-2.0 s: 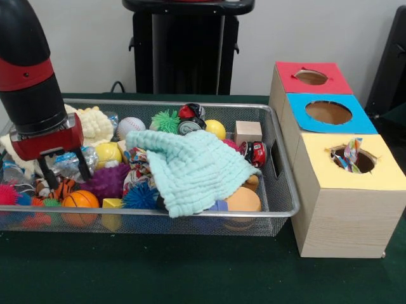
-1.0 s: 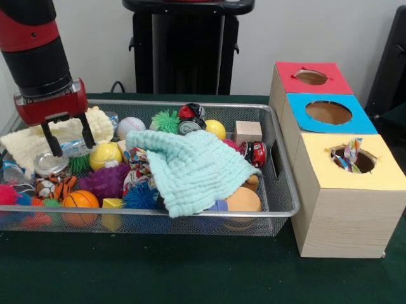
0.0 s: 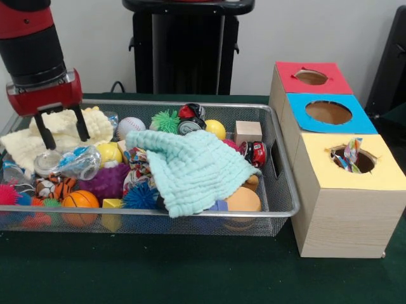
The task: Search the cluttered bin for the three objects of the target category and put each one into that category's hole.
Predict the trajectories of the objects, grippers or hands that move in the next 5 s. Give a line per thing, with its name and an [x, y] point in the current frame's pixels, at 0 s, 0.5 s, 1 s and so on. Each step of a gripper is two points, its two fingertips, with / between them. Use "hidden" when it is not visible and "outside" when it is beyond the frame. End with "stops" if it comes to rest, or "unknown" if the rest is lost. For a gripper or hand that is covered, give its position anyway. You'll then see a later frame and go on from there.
gripper: [76, 142]/[51, 149] [71, 131]/[45, 138] [90, 139]/[66, 146] [113, 149]/[90, 158] [127, 162]/[106, 172] [121, 162]/[100, 171] [96, 153]/[72, 161] [92, 151]/[67, 158] [105, 162]/[82, 170] [107, 167]/[84, 175] [105, 169]/[82, 177]

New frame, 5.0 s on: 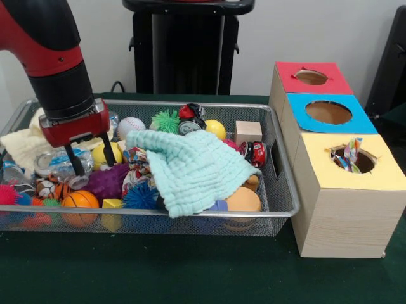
gripper: [105, 169]/[82, 177] [95, 169]/[71, 176] [78, 164]/[53, 171] [79, 169]/[54, 175] [81, 175]/[57, 181] [86, 177]/[63, 183] [84, 177]/[60, 184] [75, 183]/[67, 185] [80, 186]/[80, 186] [94, 183]/[71, 190] [93, 183]/[70, 190]

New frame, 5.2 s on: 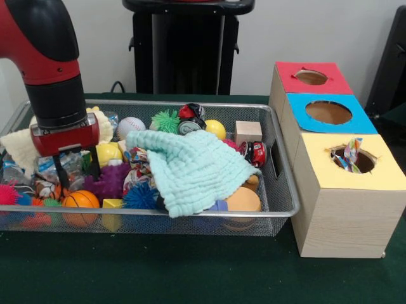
crushed clear plastic bottle: [62, 169] [47, 160] [46, 160] [47, 161] [54, 162] [77, 165] [99, 157] [112, 129] [126, 103] [159, 92] [192, 83]
crushed silver can: [49, 167] hidden hidden hidden hidden [69, 168] stops
gripper: [91, 183]/[67, 189] [64, 177]/[41, 182] [55, 178]/[42, 181] [63, 181]/[50, 183] [61, 180]/[49, 182] [93, 185]/[83, 188] [113, 176]/[104, 178] [125, 147]/[117, 149] [138, 121]/[130, 123] [170, 112]/[162, 113] [198, 103]/[190, 103]

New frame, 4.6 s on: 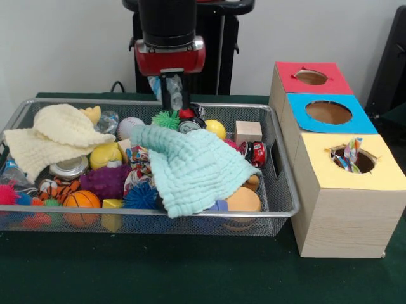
crushed clear plastic bottle: [167, 90] [198, 82] [198, 61] [199, 41] [209, 39] [252, 62] [279, 68] [287, 65] [303, 61] [320, 67] [319, 74]
gripper: [177, 110]/[169, 111] [201, 102]/[193, 102] [198, 84]/[190, 83] [200, 62]/[192, 62] [211, 62]/[204, 61] [256, 85]/[248, 85] [287, 89]/[280, 90] [290, 87]/[283, 87] [306, 83]/[299, 83] [320, 87]/[312, 86] [320, 98]/[312, 97]

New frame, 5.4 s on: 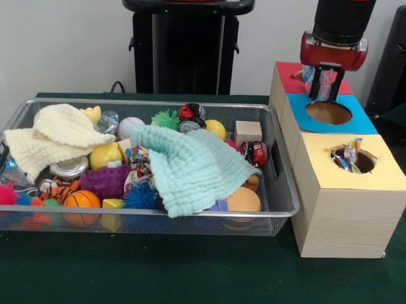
crushed clear plastic bottle: [319, 80] [333, 79] [335, 92] [332, 104] [331, 106] stops
gripper: [320, 102]/[312, 101] [333, 103]/[325, 102] [347, 105]/[338, 104] [339, 117]/[314, 113] [329, 124]/[304, 120] [331, 125]/[306, 121] [337, 116]/[314, 113] [331, 114]/[331, 114] [322, 110]/[322, 110] [312, 97]/[312, 97] [310, 99]/[310, 99]

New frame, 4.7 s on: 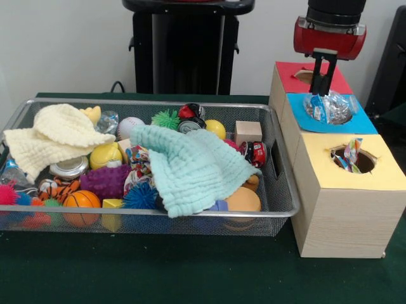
gripper: [312, 96]/[312, 96] [307, 105]/[307, 105] [303, 114]/[303, 114] [304, 114]/[304, 114] [306, 112]/[306, 112] [334, 84]/[334, 84] [318, 97]/[318, 97] [301, 116]/[301, 116] [310, 115]/[310, 115] [309, 115]/[309, 115] [306, 123]/[306, 123]

